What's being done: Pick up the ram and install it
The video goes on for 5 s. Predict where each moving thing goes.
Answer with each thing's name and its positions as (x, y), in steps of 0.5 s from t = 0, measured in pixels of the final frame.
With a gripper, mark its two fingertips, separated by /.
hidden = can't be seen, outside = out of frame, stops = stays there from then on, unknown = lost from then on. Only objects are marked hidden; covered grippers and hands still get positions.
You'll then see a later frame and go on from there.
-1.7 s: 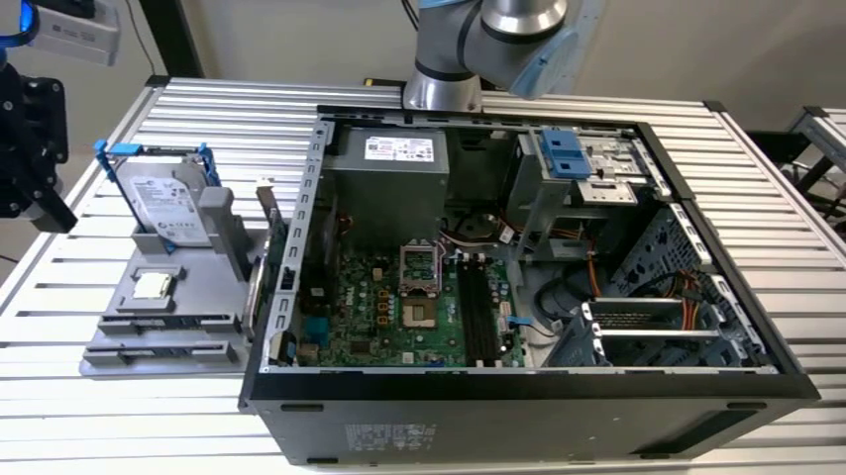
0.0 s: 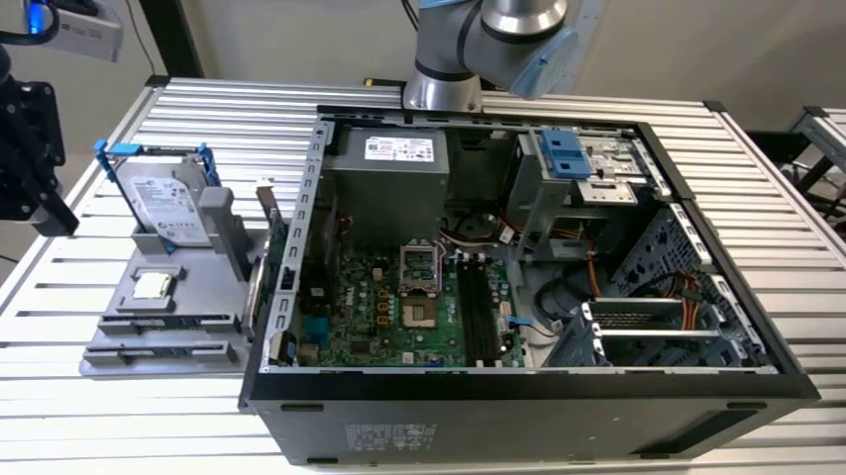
gripper: (62, 227)/(62, 227) (62, 227)/(62, 227) (62, 227)/(62, 227) (73, 177)/(29, 262) (73, 177)/(29, 262) (73, 177)/(29, 262) (74, 177)/(29, 262) (75, 178)/(29, 263) (76, 179)/(30, 264) (78, 182)/(33, 267) (80, 186)/(36, 270)

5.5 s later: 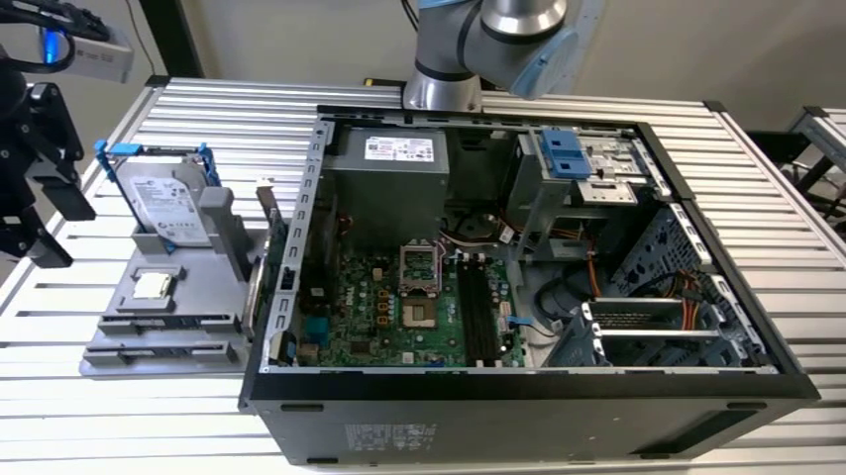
gripper: (83, 190)/(40, 274) (86, 194)/(43, 278) (88, 198)/(47, 281) (91, 201)/(50, 285) (93, 205)/(53, 288) (95, 208)/(56, 291) (96, 211)/(58, 294) (98, 214)/(60, 297) (100, 217)/(62, 300) (102, 220)/(65, 303) (104, 224)/(68, 306)

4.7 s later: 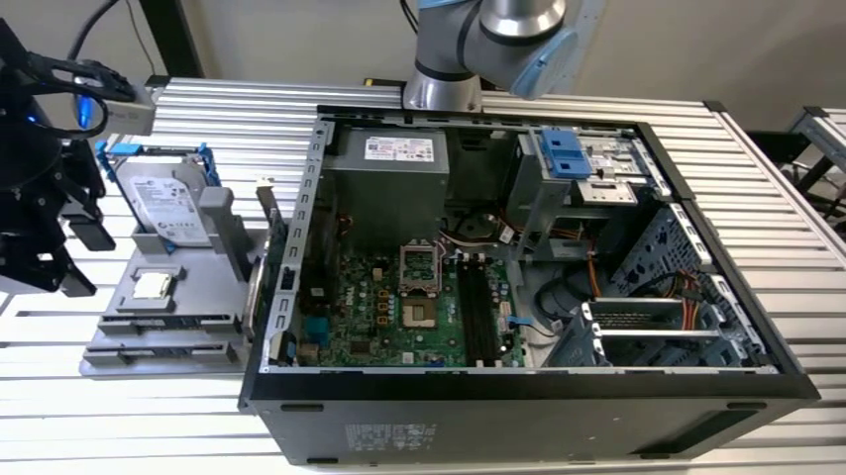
gripper: (103, 222)/(66, 304) (105, 225)/(69, 307) (107, 228)/(72, 310) (107, 234)/(72, 317) (108, 239)/(73, 322) (110, 243)/(76, 325) (112, 246)/(78, 328) (114, 249)/(81, 331) (116, 252)/(83, 334) (117, 255)/(85, 337) (117, 261)/(85, 344)

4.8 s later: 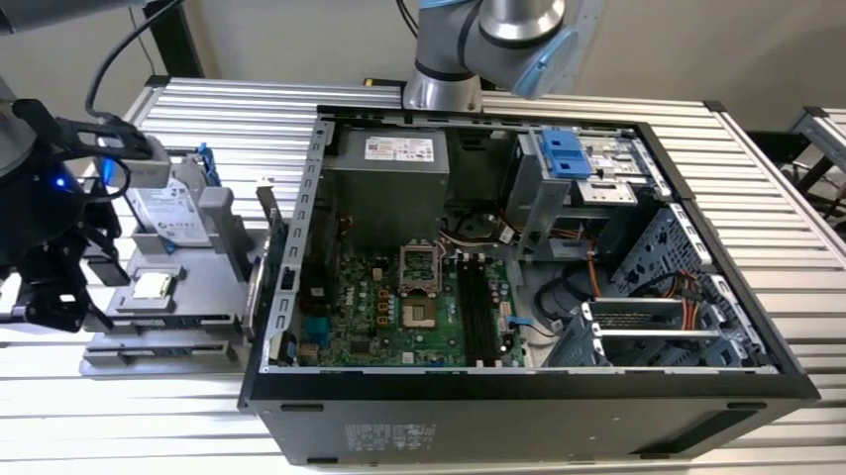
gripper: (117, 259)/(85, 341) (117, 265)/(85, 348) (118, 269)/(86, 352) (120, 272)/(89, 355) (122, 275)/(92, 357) (125, 277)/(94, 360) (127, 281)/(97, 363) (129, 284)/(101, 365) (132, 287)/(104, 368) (134, 291)/(107, 371) (136, 293)/(109, 373)

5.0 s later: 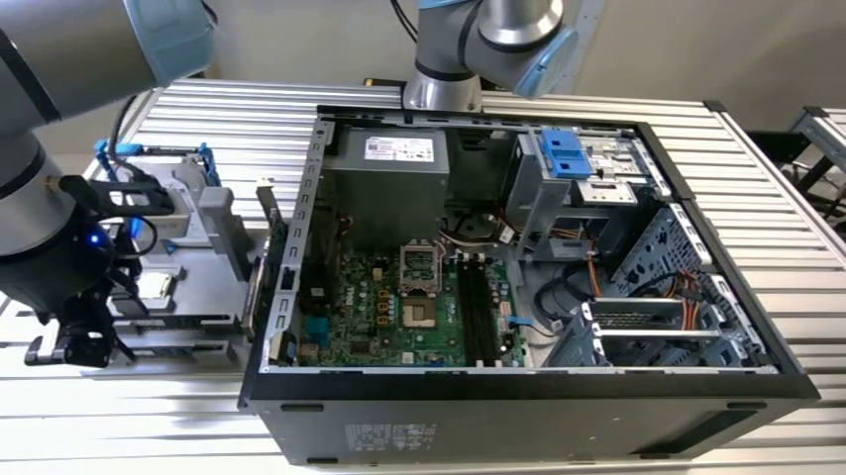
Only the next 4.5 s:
gripper: (136, 293)/(109, 373) (139, 297)/(112, 376) (141, 300)/(116, 379) (144, 303)/(119, 382) (146, 306)/(122, 384) (148, 309)/(124, 387) stops

